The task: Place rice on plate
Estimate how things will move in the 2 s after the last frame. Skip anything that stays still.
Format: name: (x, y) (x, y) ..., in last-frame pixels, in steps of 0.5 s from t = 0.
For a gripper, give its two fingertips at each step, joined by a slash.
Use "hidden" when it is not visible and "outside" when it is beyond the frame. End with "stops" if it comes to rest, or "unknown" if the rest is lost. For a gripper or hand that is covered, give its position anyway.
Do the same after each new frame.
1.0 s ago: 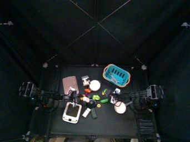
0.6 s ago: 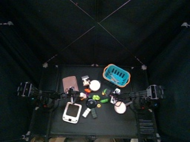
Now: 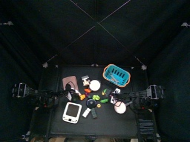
white rice block: (77, 92) (72, 89) (73, 85) stops
left gripper: (76, 94)/(78, 92) (73, 92)/(70, 87) (73, 91)/(68, 86) (73, 91)/(68, 86) (73, 91)/(70, 87)

